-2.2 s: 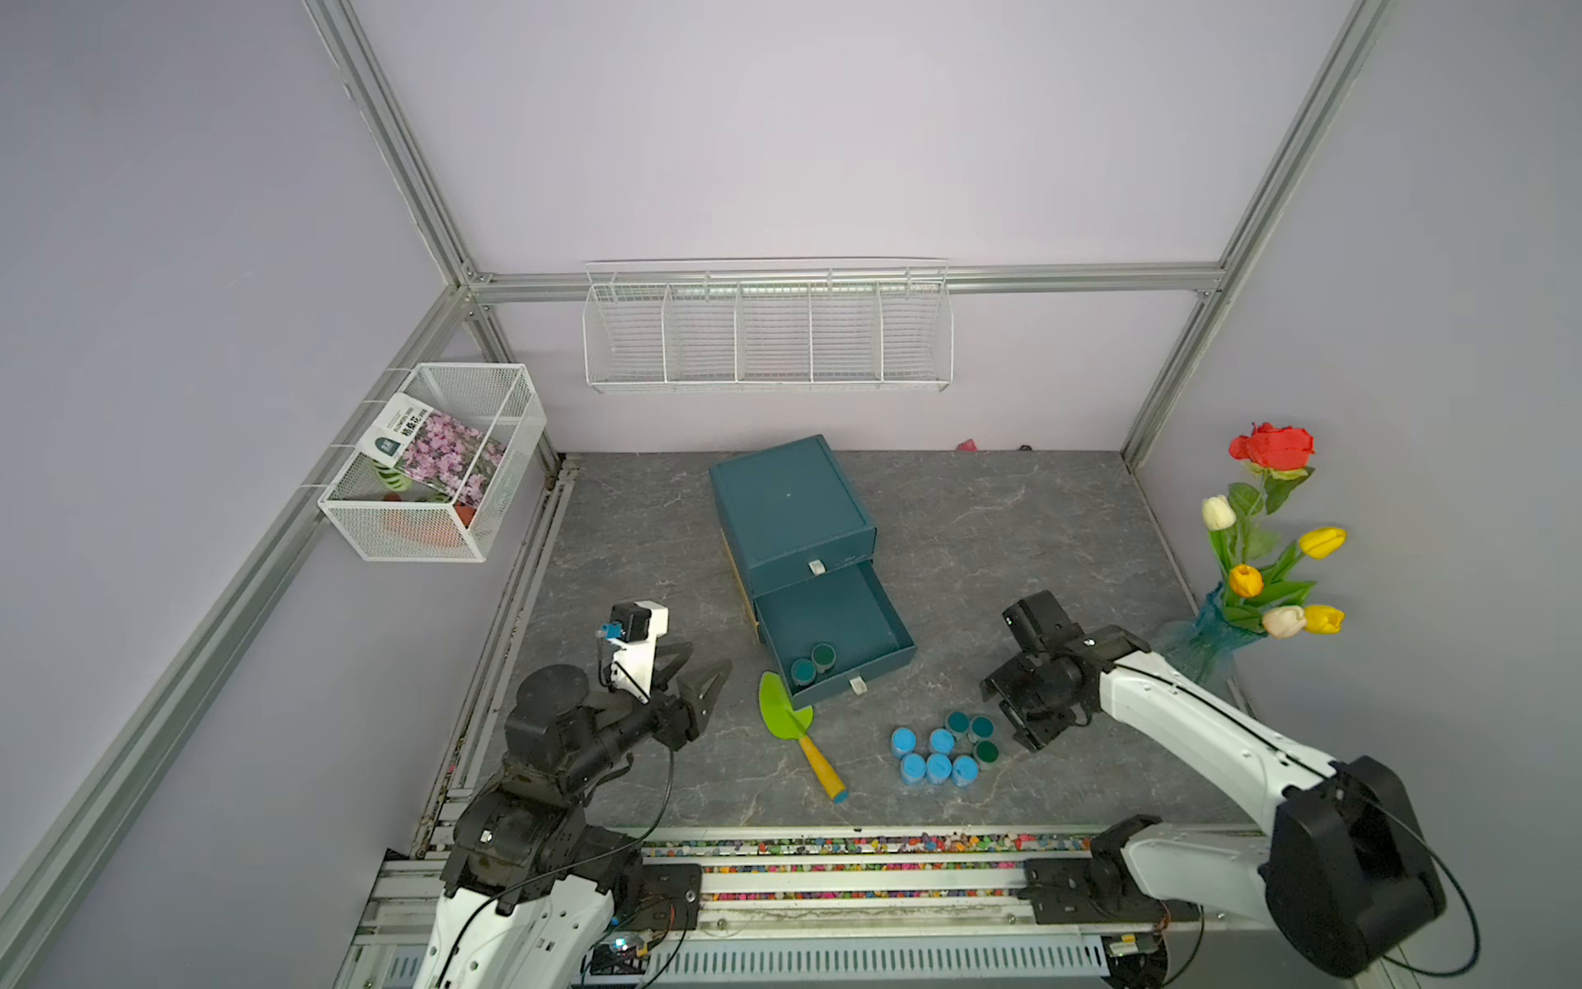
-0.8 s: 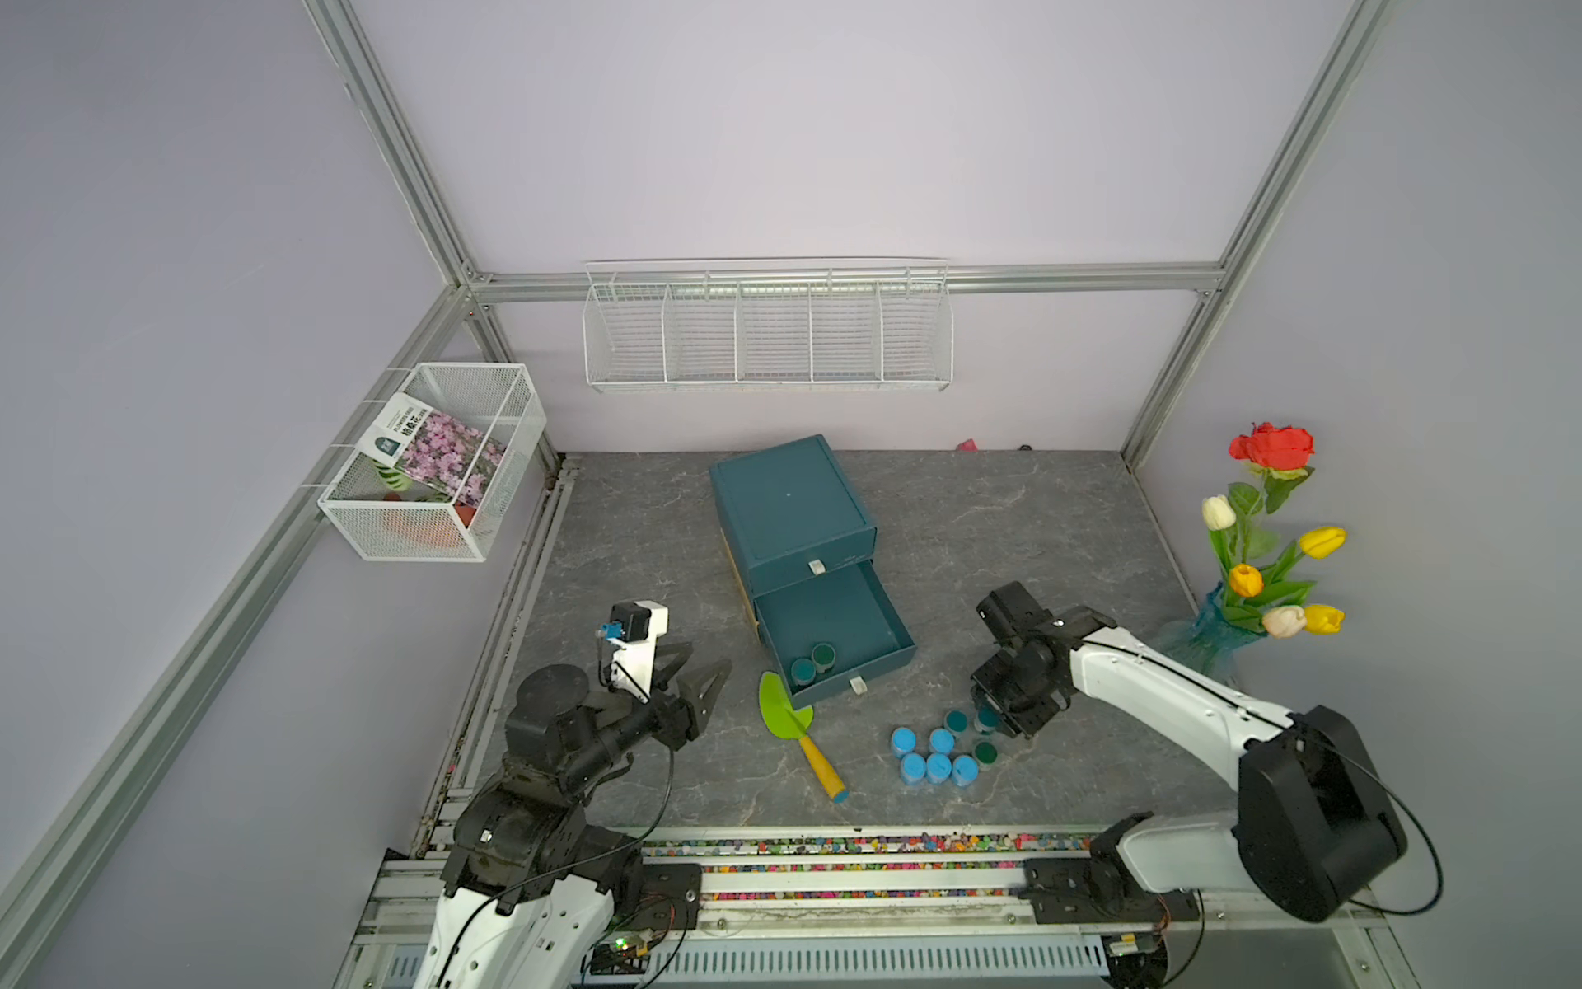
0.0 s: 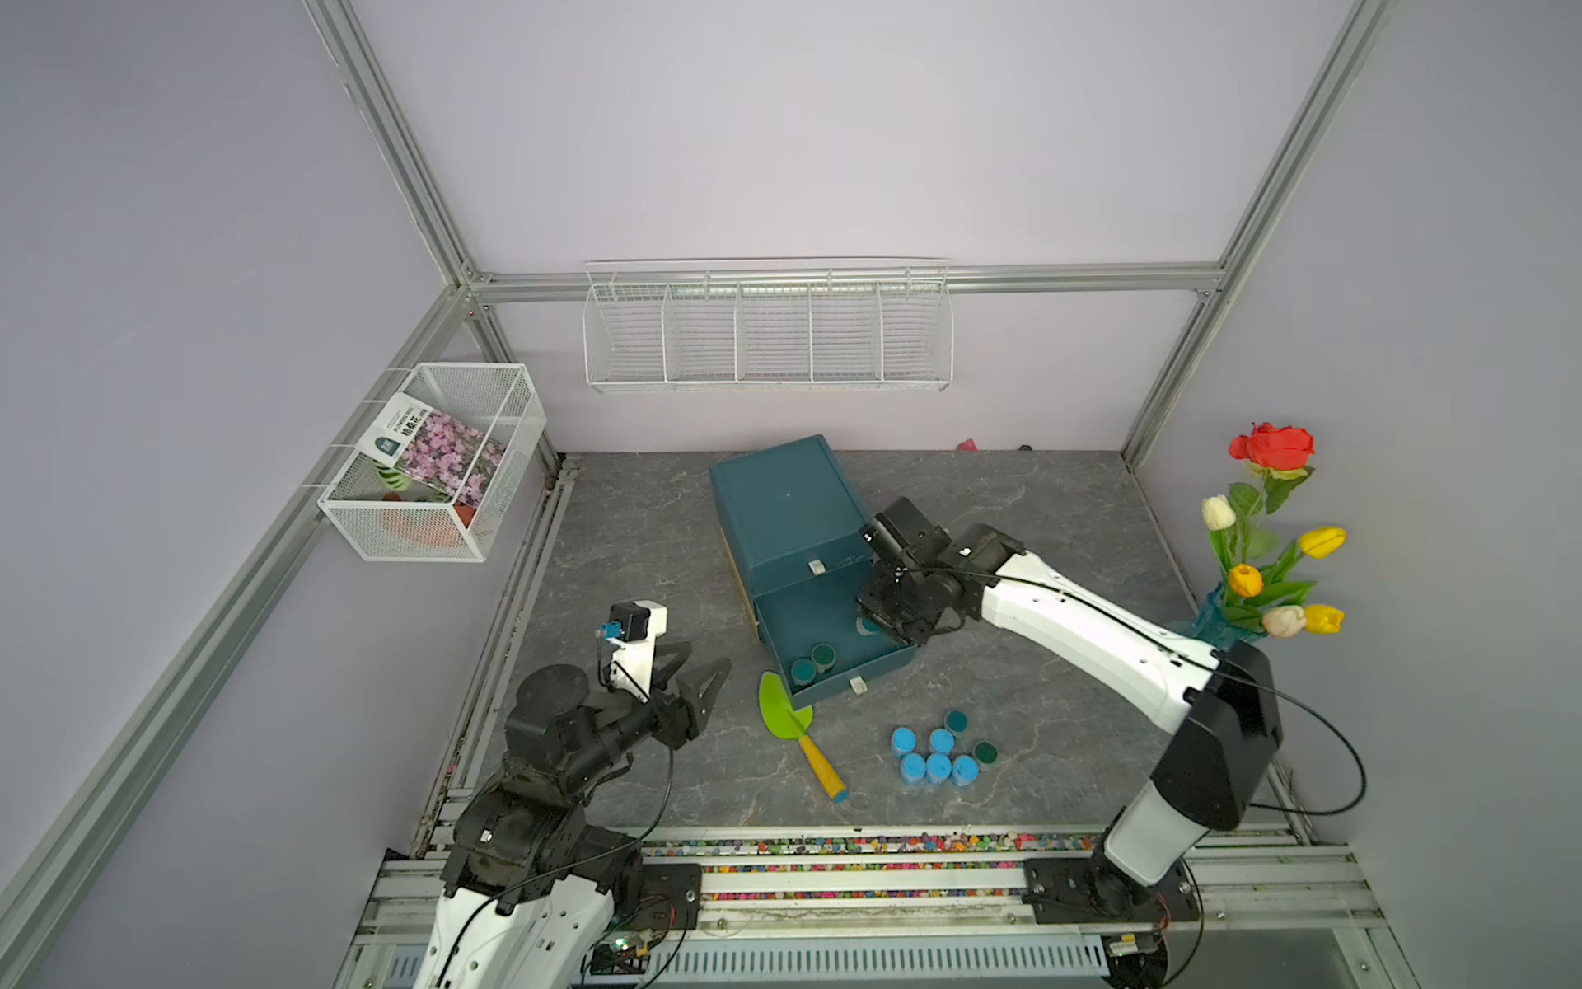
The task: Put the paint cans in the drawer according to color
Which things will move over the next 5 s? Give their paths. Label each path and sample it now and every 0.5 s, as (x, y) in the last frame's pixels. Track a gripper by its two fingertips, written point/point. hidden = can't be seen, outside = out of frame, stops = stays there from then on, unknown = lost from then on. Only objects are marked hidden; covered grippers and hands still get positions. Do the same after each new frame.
teal paint can: (870, 621) (850, 633) (840, 644) stops
dark green paint can: (986, 752) (986, 752) (986, 752) (986, 752) (986, 752) (986, 752) (986, 752) (983, 714) (941, 644) (864, 619) (857, 631)
right gripper: (860, 608)/(885, 630) (840, 621)/(864, 643) (828, 628)/(857, 651) (877, 620)/(916, 655) (978, 639)/(1020, 686) (980, 715)/(1018, 761) (970, 732)/(1002, 766) (971, 702)/(997, 726) (929, 632)/(956, 655) (851, 608)/(879, 628) (844, 618)/(873, 639)

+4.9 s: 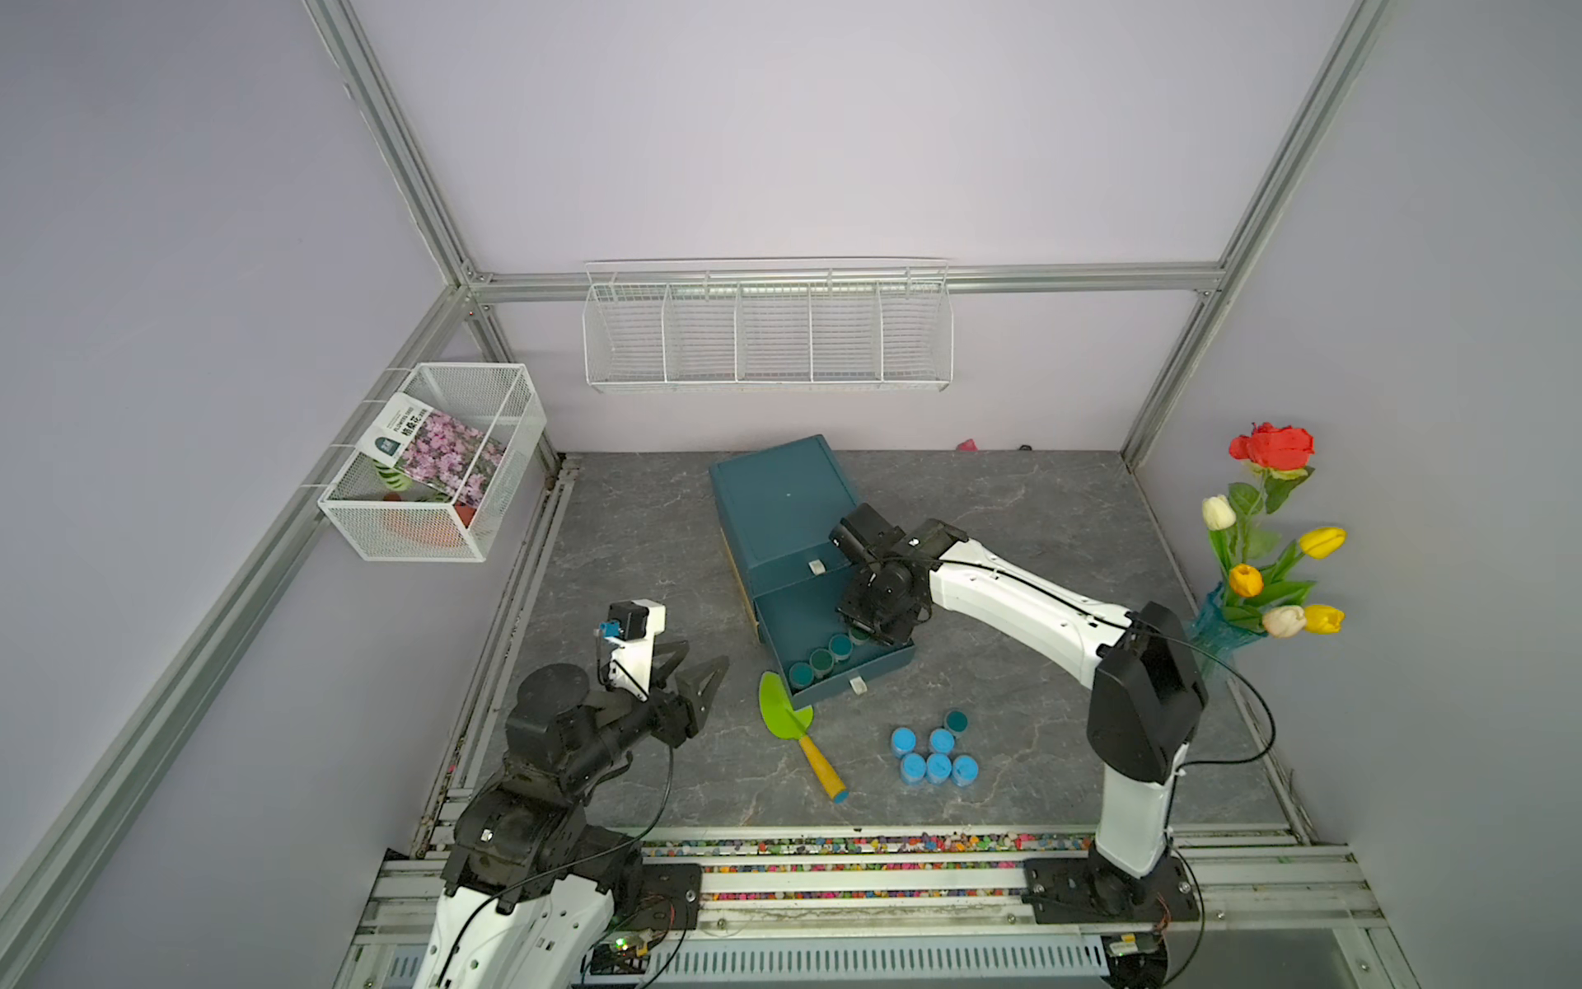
teal paint can: (957, 722) (957, 722) (957, 722) (957, 722) (960, 722) (935, 687) (858, 598) (850, 596) (870, 621) stops
right gripper: (845, 618)/(873, 638) (840, 618)/(873, 643) (930, 652)/(973, 689) (947, 689)/(991, 723) (942, 711)/(975, 733) (921, 677)/(949, 697) (843, 591)/(873, 608) (835, 588)/(865, 606) (855, 611)/(885, 628) stops

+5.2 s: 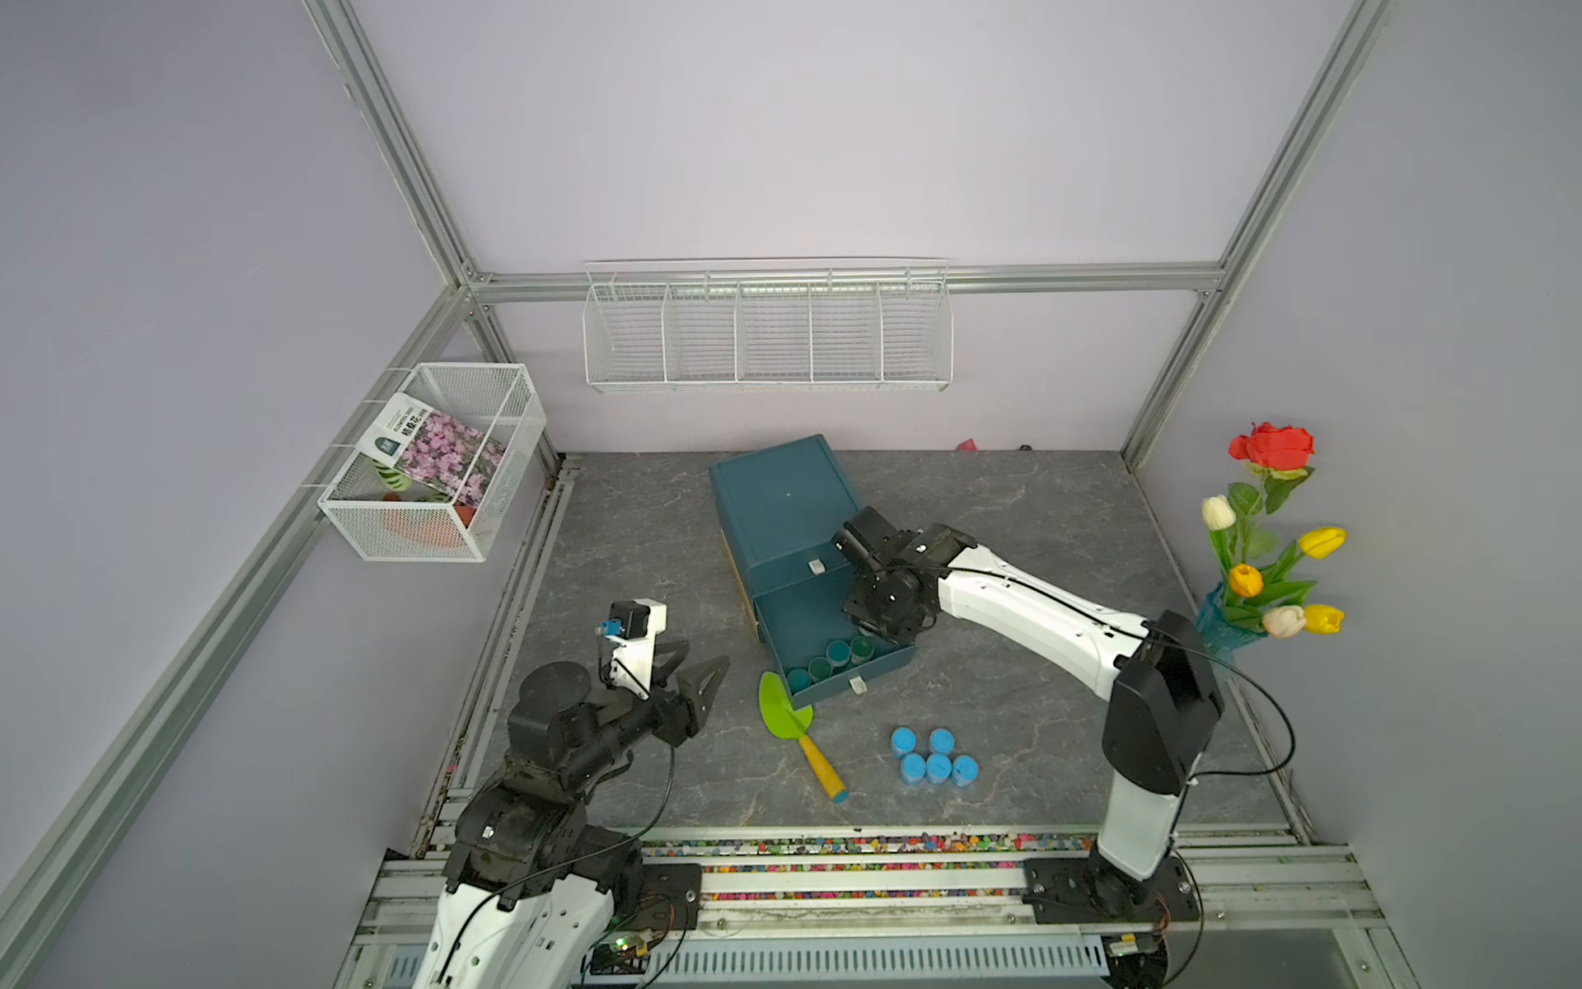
teal paint can: (838, 653) (838, 653) (838, 653) (838, 653) (838, 653) (835, 648) (826, 631) (813, 601) hidden hidden hidden
dark green paint can: (860, 648) (860, 648) (860, 648) (860, 648) (860, 648) (857, 643) (849, 627) (835, 599) hidden hidden hidden
teal paint can: (868, 628) (873, 630) (873, 630) (873, 630) (873, 630) (870, 627) (861, 612) (848, 586) hidden hidden hidden
teal paint can: (798, 677) (798, 677) (798, 677) (798, 677) (798, 677) (794, 673) (786, 655) (774, 623) hidden hidden hidden
dark green paint can: (818, 665) (818, 665) (818, 665) (818, 665) (818, 665) (815, 662) (807, 645) (793, 613) hidden hidden hidden
teal drawer: (833, 633) (833, 633) (833, 633) (833, 633) (833, 633) (830, 628) (823, 611) (812, 584) (804, 567) (800, 559) (798, 554)
right gripper: (853, 618)/(885, 635) (855, 591)/(895, 618) (897, 658)/(912, 670) (853, 685)/(865, 689) (852, 683)/(862, 686) (847, 678)/(857, 679) (839, 659)/(849, 659) (825, 627)/(835, 627) (814, 604)/(824, 604) stops

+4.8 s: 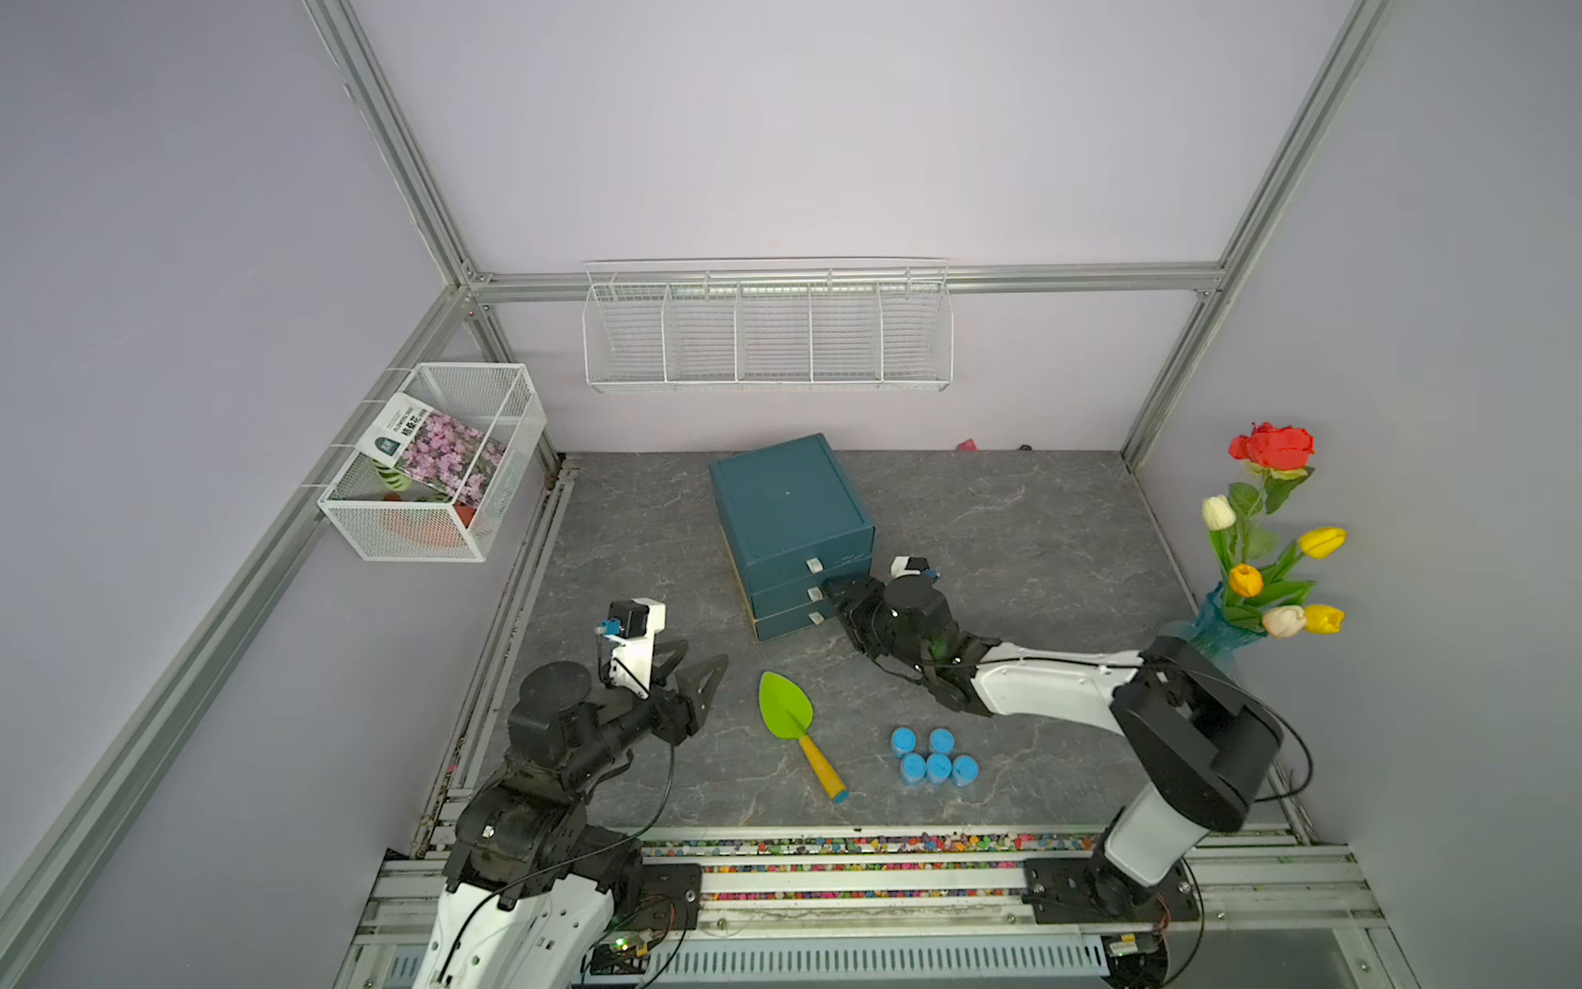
teal drawer: (798, 576) (798, 576) (798, 576) (798, 576) (810, 598) (831, 635) (838, 642) stops
right gripper: (821, 588)/(831, 586) (821, 623)/(835, 621) (813, 621)/(823, 618) (815, 623)/(823, 620) (831, 643)/(838, 640) (855, 675)/(863, 673) (866, 680)/(873, 678) (870, 690)/(878, 686) (867, 693)/(875, 688) (876, 697)/(890, 689) (920, 706)/(954, 721)

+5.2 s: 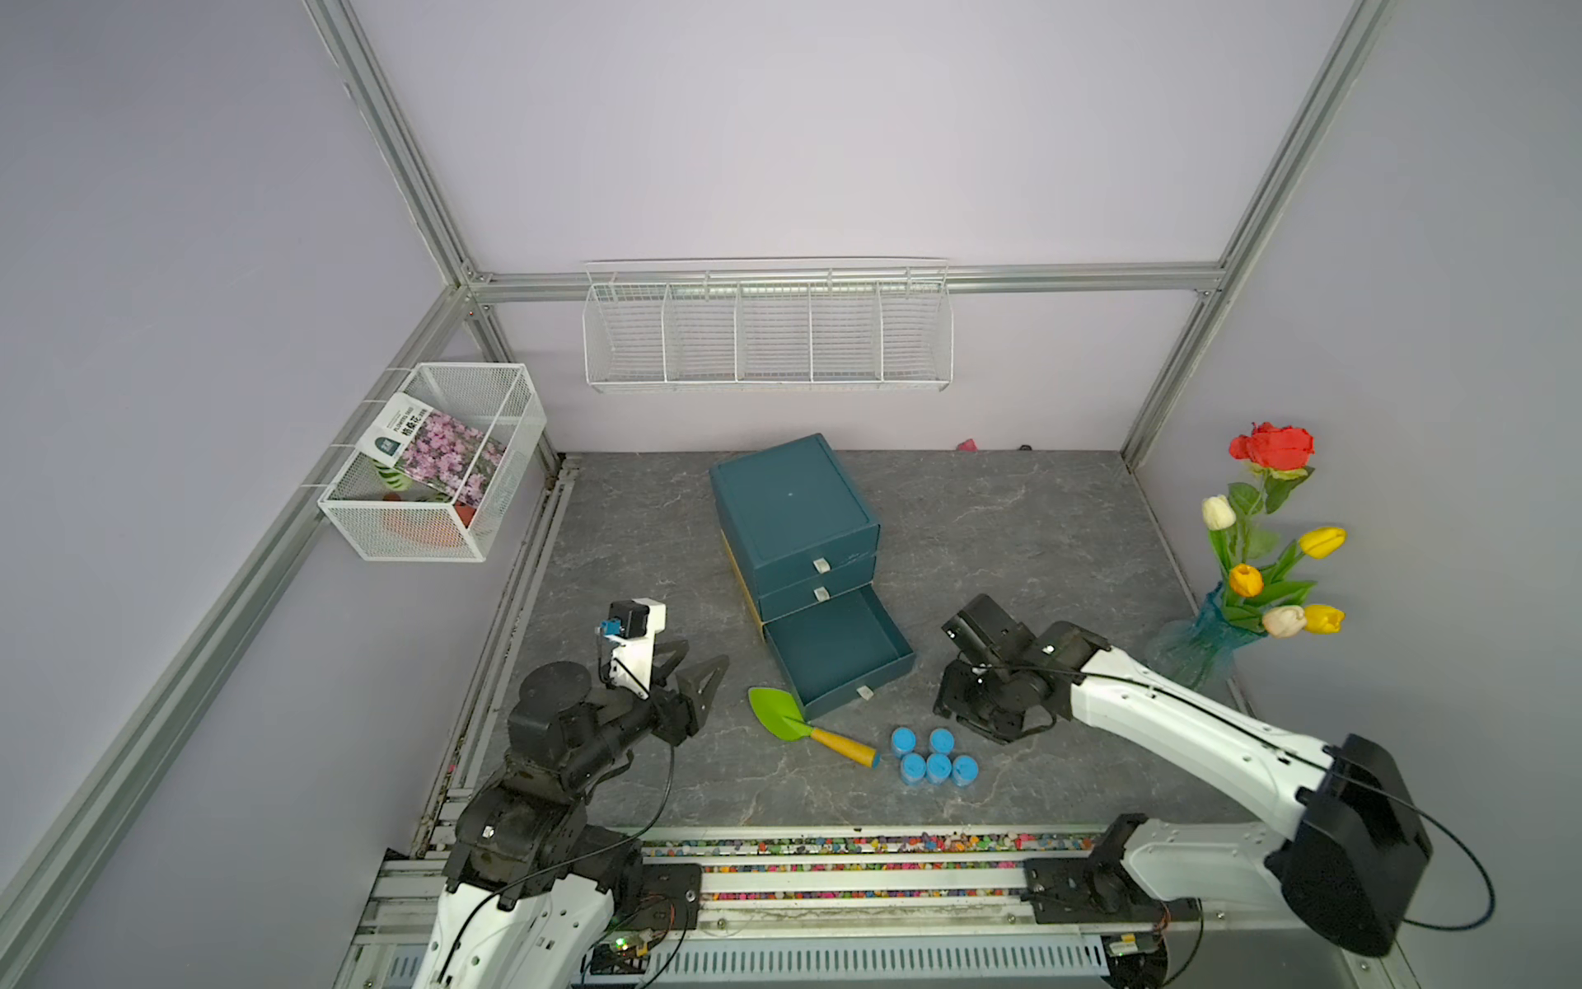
light blue paint can: (942, 742) (942, 742) (942, 742) (909, 702) (845, 648) (820, 657) (814, 666) stops
right gripper: (937, 710)/(979, 734) (933, 719)/(970, 737) (929, 728)/(960, 741) (896, 691)/(924, 705) (836, 636)/(860, 657) (810, 644)/(835, 667) (804, 653)/(829, 674) (800, 653)/(829, 678) (847, 664)/(885, 709) (969, 712)/(1016, 781) (954, 735)/(994, 795)

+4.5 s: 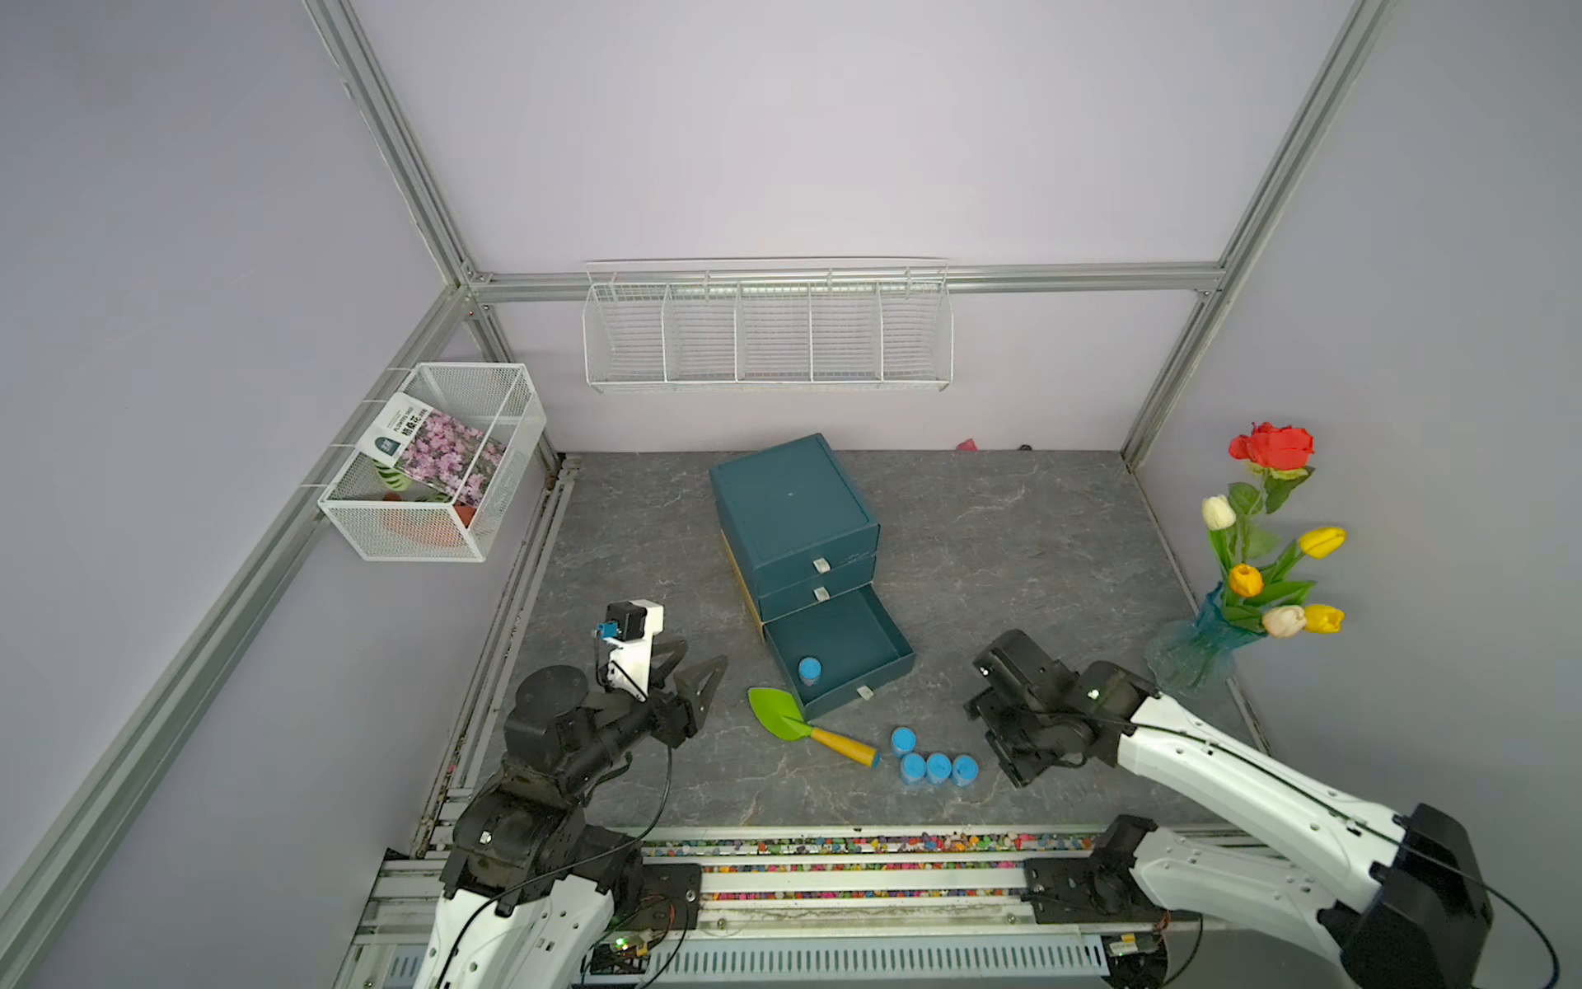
light blue paint can: (964, 769) (964, 769) (964, 771) (916, 731) (869, 690) (829, 660) stops
right gripper: (969, 712)/(1016, 781) (954, 735)/(994, 795) (952, 757)/(976, 786) (904, 717)/(929, 744) (856, 677)/(881, 701) (817, 647)/(842, 670) (812, 656)/(837, 678) (825, 627)/(857, 662) (874, 665)/(911, 712) (934, 732)/(974, 789) (927, 757)/(954, 786)

